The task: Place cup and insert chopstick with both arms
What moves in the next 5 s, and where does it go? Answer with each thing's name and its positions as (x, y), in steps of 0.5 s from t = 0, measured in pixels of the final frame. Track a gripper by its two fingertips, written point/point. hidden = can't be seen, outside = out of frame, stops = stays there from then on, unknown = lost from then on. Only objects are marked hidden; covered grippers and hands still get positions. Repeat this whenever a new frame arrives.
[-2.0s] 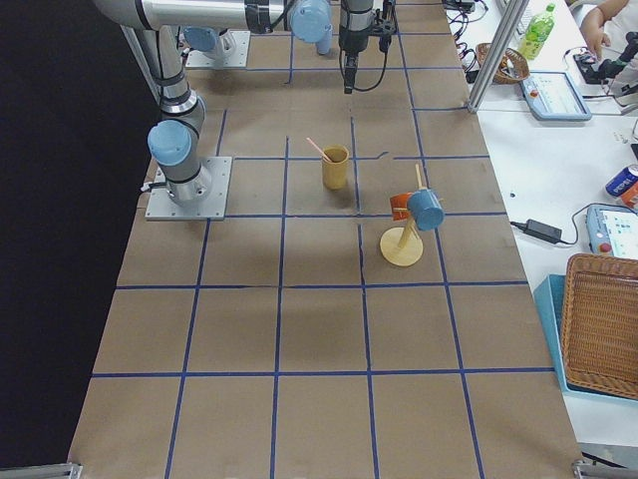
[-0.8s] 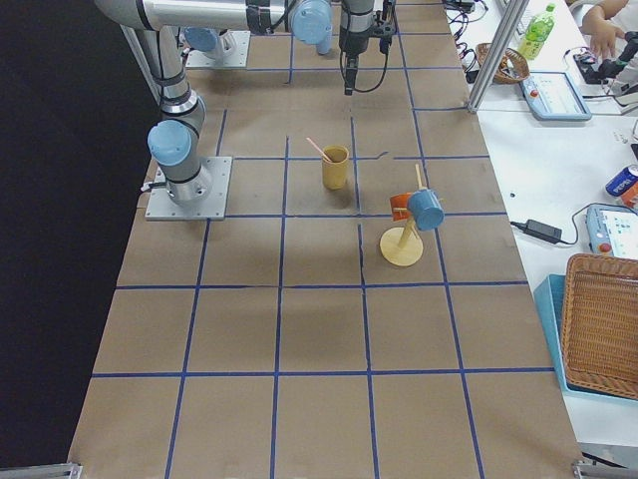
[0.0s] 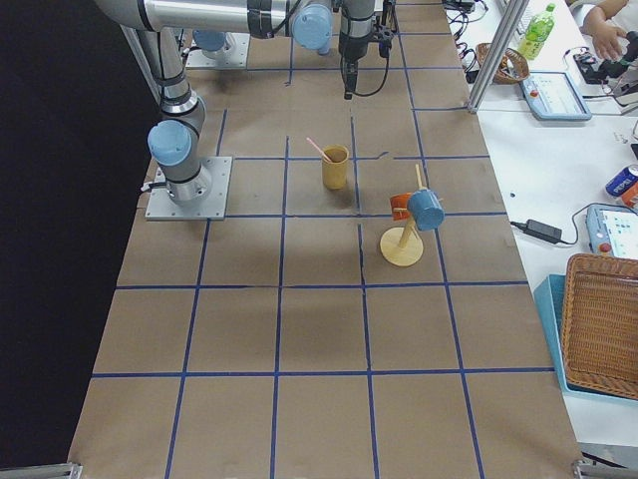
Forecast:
light blue cup: (323, 41) (323, 41) hidden hidden hidden (353, 58) (354, 79) (354, 92) stops
left gripper: (348, 99)/(348, 95) (352, 109)/(354, 104) (353, 125)/(354, 120) (346, 133)/(347, 128) (338, 140)/(338, 135) (329, 146)/(329, 141) (325, 151)/(324, 146) (320, 153)/(320, 148) (315, 153)/(315, 148) (310, 153)/(310, 148) (311, 150)/(311, 146)
right gripper: outside outside outside outside outside (354, 60)/(354, 54) (355, 81)/(355, 75) (358, 90)/(358, 84) (362, 85)/(362, 79) (366, 79)/(367, 74) outside

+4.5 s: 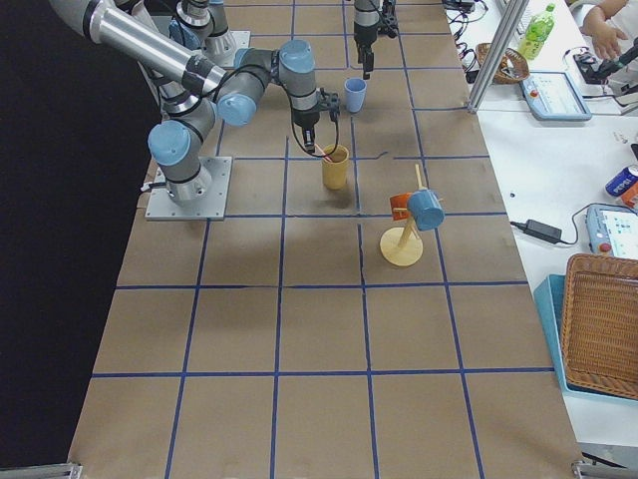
pink chopstick: (327, 158) (328, 157) (329, 157) (330, 157) (334, 140) (338, 122) (346, 100) (355, 75) (348, 61) (345, 56) (347, 62)
left gripper: (310, 153)/(310, 148) (311, 150)/(311, 145) (312, 147)/(312, 143) (313, 144)/(313, 141) (317, 126)/(317, 123) (322, 106)/(322, 103) (330, 83)/(330, 80) (341, 57)/(341, 54) (336, 42)/(336, 39) (334, 38)/(335, 35) (336, 43)/(337, 40)

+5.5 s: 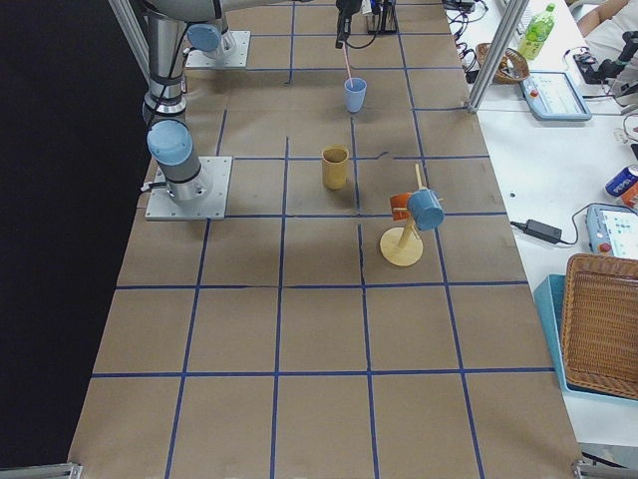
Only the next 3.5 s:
pink chopstick: (349, 67) (348, 74) (347, 80) (347, 86) stops
left gripper: (339, 48)/(340, 45) (345, 53)/(346, 49) (351, 58)/(352, 54) (355, 65)/(356, 60) (347, 76)/(348, 71) (339, 88)/(340, 83) (331, 89)/(332, 84) (325, 90)/(326, 85)

